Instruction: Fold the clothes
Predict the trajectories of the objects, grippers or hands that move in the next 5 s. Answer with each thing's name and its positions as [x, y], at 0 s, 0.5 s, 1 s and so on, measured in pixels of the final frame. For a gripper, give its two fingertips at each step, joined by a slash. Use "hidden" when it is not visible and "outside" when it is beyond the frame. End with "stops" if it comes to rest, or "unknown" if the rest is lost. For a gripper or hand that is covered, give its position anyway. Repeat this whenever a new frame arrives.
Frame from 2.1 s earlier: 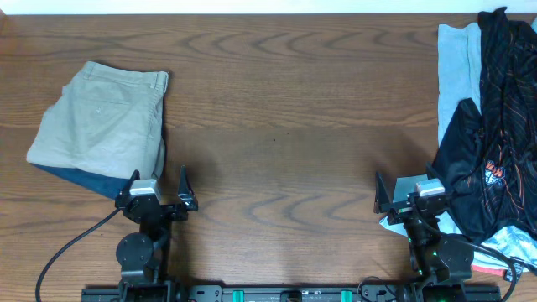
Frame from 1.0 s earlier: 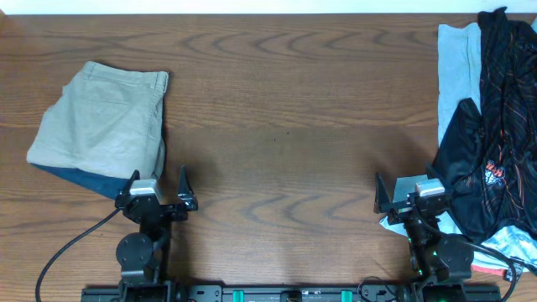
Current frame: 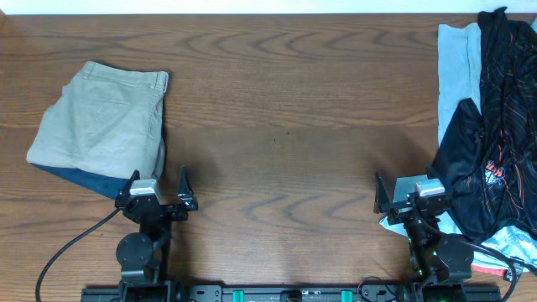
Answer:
black patterned jersey: [497, 138] [497, 138] [497, 138] [497, 138] [497, 138] [497, 138] [497, 138] [497, 138] [497, 136] [495, 101] [457, 117]
robot's left gripper: [140, 171]/[184, 168] [140, 171]/[184, 168] [140, 171]/[184, 168] [140, 171]/[184, 168] [148, 178]/[190, 174] [152, 181]/[193, 175] [156, 190]/[197, 181] stops
robot's right gripper: [377, 173]/[423, 164] [377, 173]/[423, 164] [377, 173]/[423, 164] [376, 173]/[422, 162] [376, 177]/[420, 167] [380, 175]/[425, 169] [380, 172]/[422, 174] [437, 180]/[460, 191] [452, 179]/[452, 179] [464, 95]/[464, 95] [378, 88]/[378, 88]

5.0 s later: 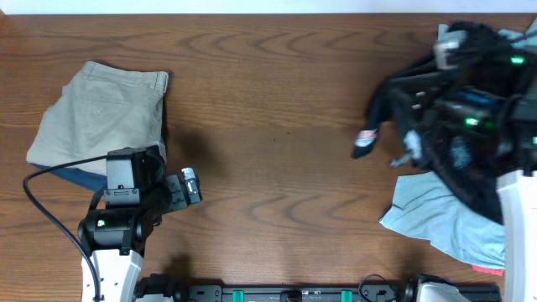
black patterned jersey: [457, 117] [422, 136] [388, 155] [388, 155] [388, 154] [332, 128] [294, 109] [291, 108] [286, 109] [284, 112] [284, 118]
robot's left gripper: [157, 186]/[198, 178] [157, 186]/[197, 177] [165, 184]/[201, 168] [221, 179]/[255, 171] [264, 172]/[274, 170] [198, 77]/[202, 76] [182, 134]/[216, 117] [239, 176]/[272, 164] [277, 165]/[279, 164] [205, 168]/[205, 167] [192, 167]/[193, 166]
robot's right gripper: [378, 88]/[378, 88] [283, 107]/[289, 102] [333, 117]/[373, 113] [386, 133]/[428, 141] [387, 136]/[429, 145] [390, 137]/[432, 145] [390, 137]/[433, 146] [390, 140]/[433, 148] [392, 140]/[435, 148] [409, 149]/[413, 149] [415, 190]/[415, 190]

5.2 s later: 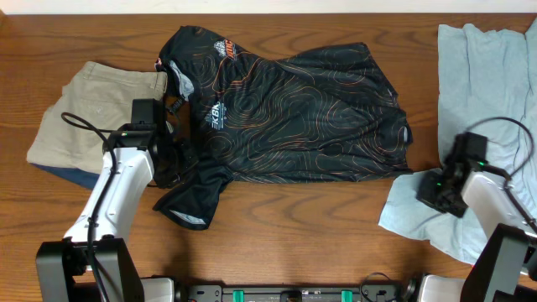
black patterned jersey: [284, 120] [284, 120] [284, 120] [284, 120] [284, 120] [284, 120] [289, 117] [298, 113] [313, 119] [322, 121] [297, 61]
robot's left gripper: [194, 167]/[195, 166] [194, 168]/[195, 168] [194, 168]/[195, 168] [194, 168]/[195, 168] [194, 168]/[195, 168] [194, 168]/[195, 168] [193, 167]/[193, 166] [155, 108]/[156, 108] [111, 69]/[112, 69] [150, 41]/[151, 40] outside
robot's right gripper: [433, 202]/[433, 202] [481, 244]/[485, 251] [450, 169]/[458, 179] [409, 168]/[426, 179] [396, 175]/[411, 183] [403, 173]/[403, 173] [412, 159]/[412, 159] [483, 98]/[483, 98] outside [507, 48]/[507, 48] outside

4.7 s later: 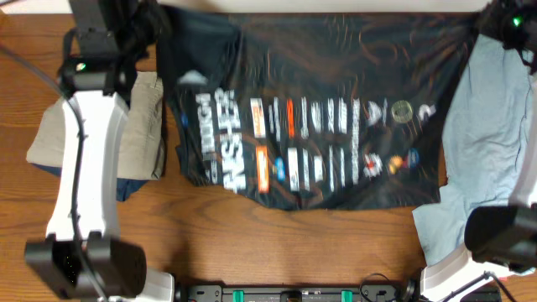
black patterned jersey: [315, 109] [281, 18] [365, 69] [365, 69] [365, 69] [363, 72] [349, 86] [333, 103] [322, 119] [320, 112] [323, 107]
robot's left gripper: outside outside [179, 70]/[180, 70] [246, 113]/[265, 109] [297, 132]/[319, 130] [319, 128]/[320, 128] [215, 124]/[216, 124] [193, 165]/[194, 165] [185, 210]/[186, 209] [185, 148]/[186, 147] [194, 118]/[195, 117]
robot's right gripper: [486, 6]/[486, 6] outside [491, 82]/[491, 82] [489, 101]/[489, 101] [489, 102]/[489, 102] [489, 103]/[489, 103] [471, 135]/[471, 135] [453, 176]/[453, 176] [450, 192]/[450, 192] [460, 152]/[460, 152] [457, 124]/[457, 124]

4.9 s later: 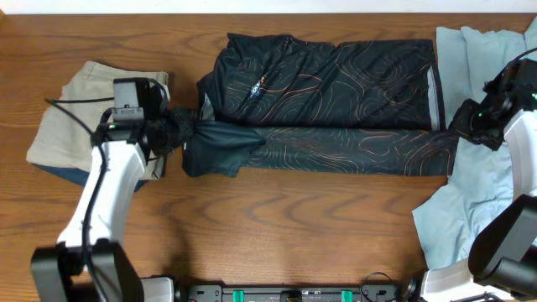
black patterned jersey: [323, 107] [323, 106] [323, 106] [323, 106] [318, 118] [315, 128] stops
robot's left gripper: [192, 124]/[193, 124] [201, 129]/[217, 121] [188, 158]/[208, 149] [189, 157]/[205, 150] [192, 189]/[193, 189] [188, 194]/[192, 192] [201, 171]/[222, 165] [217, 206]/[240, 206] [229, 203]/[230, 203] [239, 151]/[264, 151] [206, 154]/[232, 151]
robot's right gripper: [459, 129]/[459, 129] [435, 115]/[450, 122] [437, 141]/[451, 148] [434, 158]/[439, 161] [437, 178]/[437, 178] [433, 188]/[440, 192] [429, 158]/[443, 166] stops

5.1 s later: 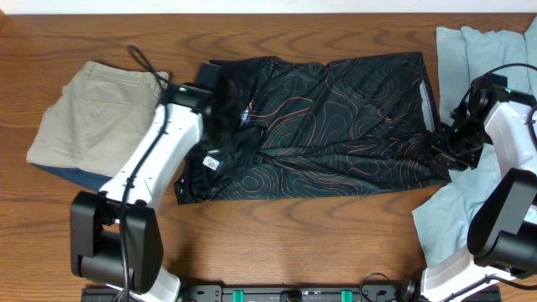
black patterned jersey: [315, 131] [315, 131] [315, 131] [315, 131] [315, 132] [315, 133] [315, 133] [315, 134] [312, 143] [307, 151] [307, 152]
robot's left gripper: [199, 149]/[226, 145] [190, 83]/[220, 77] [205, 64]/[229, 60] [221, 68]/[222, 68] [215, 73]/[216, 73] [215, 94]/[216, 94] [215, 94]/[216, 94] [214, 97]/[215, 97] [205, 111]/[206, 111] [189, 121]/[190, 121] [199, 102]/[224, 97]
robot's right gripper: [426, 157]/[439, 164] [421, 141]/[436, 149] [420, 141]/[436, 148] [421, 137]/[436, 144] [422, 77]/[443, 81] [413, 62]/[431, 65] [410, 57]/[427, 61] [412, 60]/[412, 60] [440, 78]/[440, 78] [448, 122]/[448, 122] [444, 122]/[444, 122]

